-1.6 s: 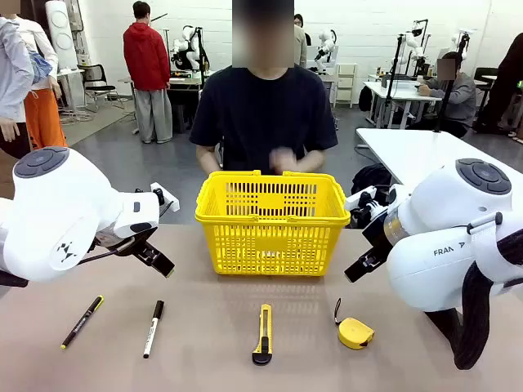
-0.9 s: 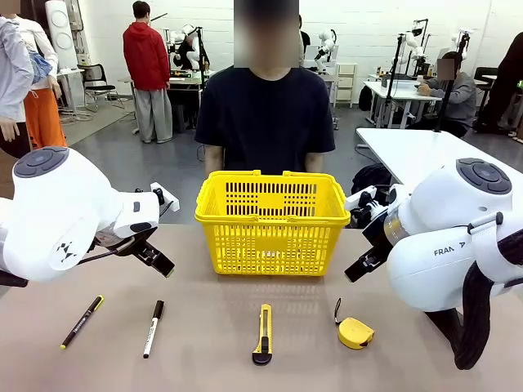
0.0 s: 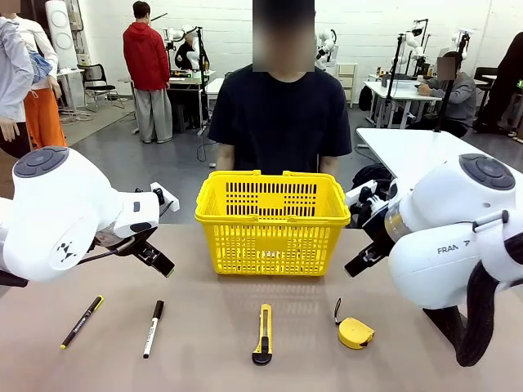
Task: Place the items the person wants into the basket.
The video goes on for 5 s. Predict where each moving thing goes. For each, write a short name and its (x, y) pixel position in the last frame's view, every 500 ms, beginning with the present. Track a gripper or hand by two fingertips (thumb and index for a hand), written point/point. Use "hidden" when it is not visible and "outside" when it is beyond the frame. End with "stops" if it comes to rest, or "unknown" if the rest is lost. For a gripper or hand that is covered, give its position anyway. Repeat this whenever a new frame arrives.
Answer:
hand on the left: outside outside outside outside outside outside outside outside (235, 162)/(234, 169) (250, 210)/(257, 236) (251, 212)/(258, 240)
robot's left gripper: (169, 270)/(143, 251) (132, 191)/(102, 167) (127, 145)/(92, 120) (114, 127)/(92, 115) outside outside outside outside outside outside outside
robot's right gripper: (376, 247)/(349, 266) (458, 169)/(416, 199) (485, 157)/(439, 193) (495, 154)/(463, 180) outside outside outside outside outside stops

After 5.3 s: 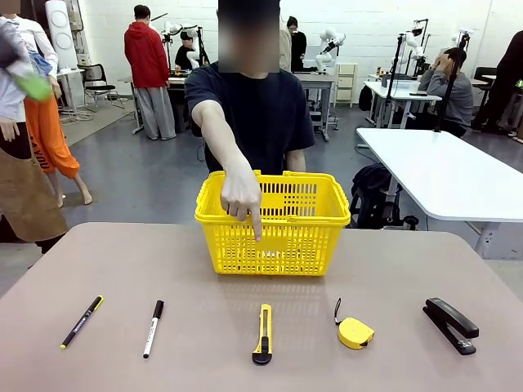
yellow utility knife: (263, 335) (263, 335) (263, 335) (263, 335) (263, 335) (263, 335) (263, 335) (263, 335) (263, 335) (265, 335) (271, 326)
hand on the left: (251, 212)/(258, 240) (251, 212)/(258, 240) (252, 213)/(259, 240) (252, 213)/(260, 240) outside outside outside (241, 149)/(238, 157) outside outside outside
robot's left gripper: (47, 99)/(43, 99) (219, 232)/(197, 217) (245, 270)/(207, 253) (246, 267)/(208, 251) (267, 278)/(224, 267) (282, 319)/(238, 304) (282, 337)/(239, 325) (284, 335)/(243, 327) (282, 334)/(254, 329) (279, 334)/(261, 331) (274, 332)/(266, 331)

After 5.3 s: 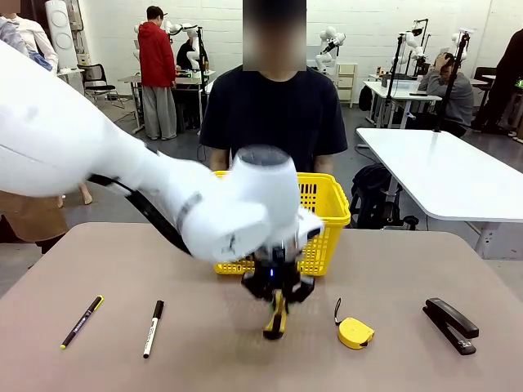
yellow utility knife: (277, 313) (266, 274) (256, 235) (245, 197) (250, 206) (251, 208) (252, 219) (258, 249) (261, 265) stops
robot's left gripper: (288, 308)/(276, 307) (271, 212)/(259, 207) (255, 174)/(247, 171) (252, 199)/(245, 195) (258, 211)/(250, 206) (258, 211)/(251, 207) (257, 219)/(250, 215) (271, 224)/(246, 210) (270, 219)/(246, 207) (269, 208)/(242, 195) (233, 168)/(204, 150)

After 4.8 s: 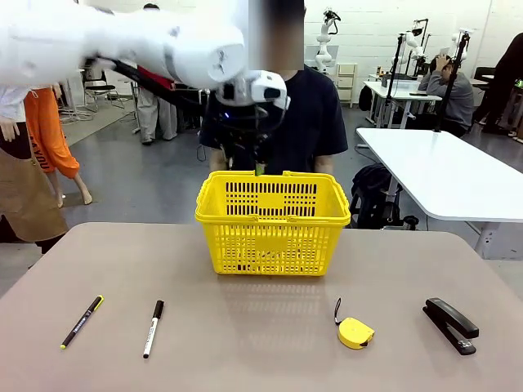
hand on the right: outside outside outside outside outside outside outside (350, 188)/(358, 194) (397, 216)/(425, 220) (390, 231)/(418, 251) (388, 235)/(417, 257)
robot's left gripper: (257, 175)/(229, 160) (178, 196)/(151, 174) (140, 239)/(112, 216) (142, 231)/(114, 208) (80, 199)/(74, 182) outside outside stops
robot's right gripper: outside outside outside outside outside outside outside outside outside outside outside/(516, 172)

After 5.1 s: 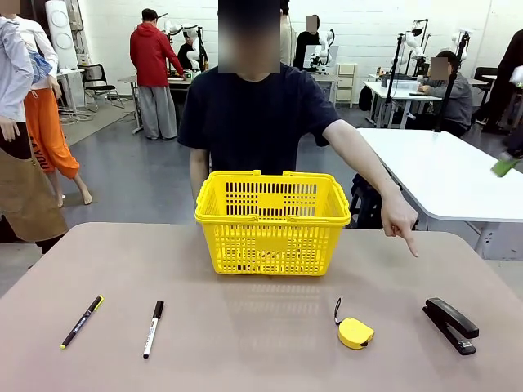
black stapler: (451, 326) (451, 326) (451, 326) (451, 326) (451, 326) (451, 326) (451, 326) (452, 326) (455, 325) (426, 295) (376, 246)
robot's right gripper: outside/(494, 176) (506, 216)/(467, 212) (499, 217)/(461, 214) (493, 224)/(455, 221) (474, 277)/(435, 279) (473, 302)/(436, 308) (467, 311)/(434, 316) (461, 316)/(439, 320) (456, 318)/(444, 321) (483, 283)/(469, 286) (454, 185)/(441, 191)

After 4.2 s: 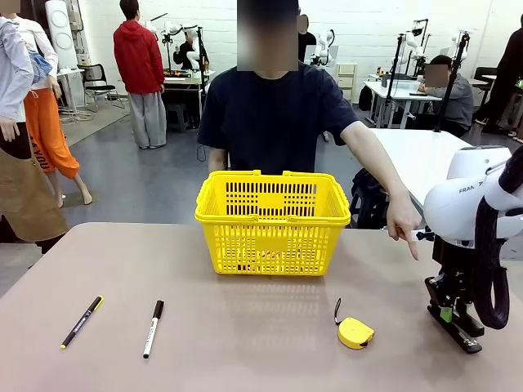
black stapler: (456, 324) (406, 275) (356, 226) (306, 177) (297, 189) (297, 199) (296, 235) (293, 257) stops
robot's right gripper: (460, 316)/(447, 318) (503, 242)/(487, 246) (392, 166)/(382, 171) (308, 170)/(301, 175) (295, 184)/(291, 188) (295, 196)/(294, 201) (298, 194)/(296, 204) (297, 192)/(294, 204) (302, 171)/(297, 184) (405, 114)/(382, 132) outside

